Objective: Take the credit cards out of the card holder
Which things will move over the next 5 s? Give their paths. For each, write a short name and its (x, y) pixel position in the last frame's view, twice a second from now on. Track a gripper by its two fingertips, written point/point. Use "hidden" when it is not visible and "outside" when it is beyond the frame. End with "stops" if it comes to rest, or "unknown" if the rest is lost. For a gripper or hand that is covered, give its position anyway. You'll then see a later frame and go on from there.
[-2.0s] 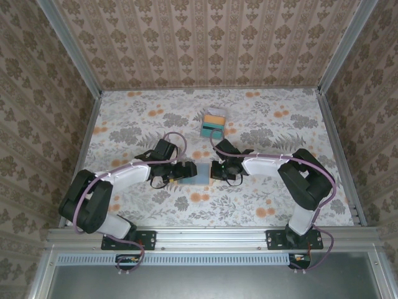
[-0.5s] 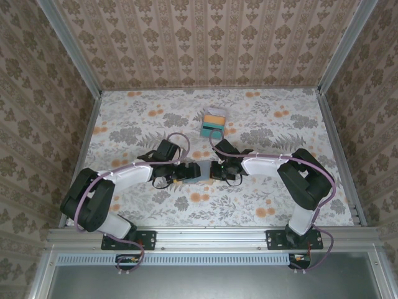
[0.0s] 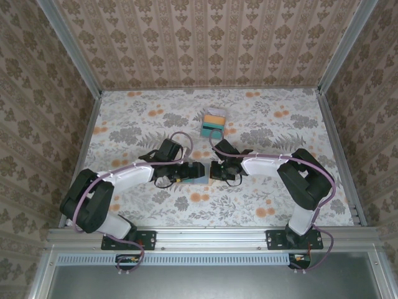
teal credit card: (187, 174) (187, 174) (187, 173) (187, 173) (188, 173) (190, 173) (193, 173) (195, 173) (195, 173) (198, 173) (205, 172)
robot's left gripper: (186, 177)/(203, 174) (180, 172)/(193, 169) (175, 174)/(179, 172) (176, 175)/(178, 174) (177, 175)/(179, 175) (179, 175)/(179, 175) (180, 176)/(180, 176) (180, 176)/(180, 176) (180, 176)/(180, 176) (180, 176)/(180, 176) (178, 176)/(185, 174)
robot's right gripper: (212, 176)/(213, 176) (212, 171)/(215, 171) (194, 169)/(197, 169) (191, 174)/(193, 174) (190, 174)/(192, 175) (192, 174)/(192, 174) (197, 174)/(198, 175) (198, 174)/(200, 175) (196, 174)/(197, 174) (203, 173)/(203, 173) (209, 172)/(210, 172)

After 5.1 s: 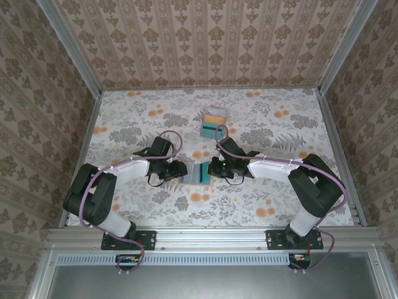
teal credit card: (206, 172) (208, 158) (212, 138) (211, 133) stops
robot's left gripper: (178, 176)/(185, 174) (175, 167)/(187, 163) (165, 161)/(183, 154) (157, 165)/(175, 157) (154, 165)/(173, 156) (154, 165)/(172, 157) (153, 168)/(171, 159) (157, 169)/(174, 160) (171, 174)/(186, 167) (176, 175)/(190, 170) (177, 176)/(190, 171)
robot's right gripper: (209, 172)/(210, 172) (211, 159)/(211, 159) (216, 139)/(217, 139) (214, 128)/(214, 127) (212, 125)/(213, 124) (215, 126)/(216, 125) (216, 126)/(218, 122) (216, 122)/(220, 119) (219, 161)/(221, 161) (214, 174)/(215, 174) (213, 175)/(214, 175)

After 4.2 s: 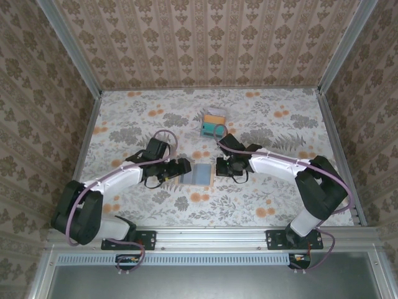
robot's left gripper: (173, 175)/(189, 170) (177, 175)/(190, 170) (177, 177)/(190, 173) (179, 177)/(191, 173) (186, 175)/(199, 171) (181, 171)/(195, 167) (178, 172)/(186, 169) (178, 174)/(185, 172) (179, 174)/(186, 172) (179, 174)/(186, 172) (177, 174)/(183, 172)
robot's right gripper: (220, 172)/(220, 172) (214, 175)/(214, 175) (213, 175)/(214, 175) (213, 175)/(214, 175) (213, 175)/(214, 175) (212, 173)/(214, 174) (201, 166)/(204, 168) (193, 170)/(196, 171) (193, 171)/(195, 173) (193, 171)/(193, 171) (197, 170)/(197, 170)

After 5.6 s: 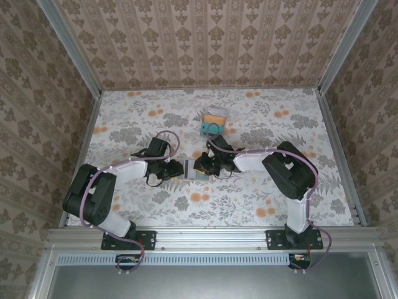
white credit card: (191, 169) (190, 169) (197, 168) (206, 160) (210, 143) (215, 120) (216, 113) stops
robot's left gripper: (177, 174)/(181, 173) (177, 175)/(181, 173) (175, 174)/(178, 173) (172, 175)/(178, 173) (163, 163)/(178, 158) (159, 162)/(174, 156) (156, 166)/(172, 160) stops
robot's right gripper: (195, 168)/(197, 170) (194, 169)/(194, 169) (203, 168)/(203, 168) (210, 164)/(210, 165) (212, 138)/(212, 138) (216, 119)/(216, 119) (218, 113)/(218, 113) (217, 112)/(217, 112) (217, 113)/(217, 112) (218, 110)/(222, 102) (219, 107)/(224, 100)

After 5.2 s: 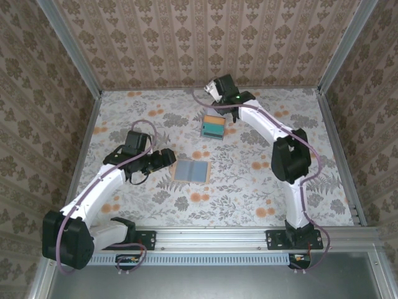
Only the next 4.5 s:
robot's left gripper: (158, 166)/(173, 159) (170, 168)/(183, 163) (174, 173)/(187, 169) (179, 176)/(192, 172) (176, 169)/(190, 165) (135, 149)/(156, 141) (105, 159)/(129, 152) (107, 153)/(128, 148) (117, 147)/(139, 145) (118, 143)/(139, 142)
robot's right gripper: (219, 105)/(226, 98) (217, 141)/(218, 141) (208, 167)/(208, 167) (207, 171)/(207, 171) (209, 171)/(209, 171) (220, 145)/(228, 145) (257, 139)/(281, 139) (278, 137)/(301, 142) (270, 139)/(292, 141) (270, 138)/(292, 140)

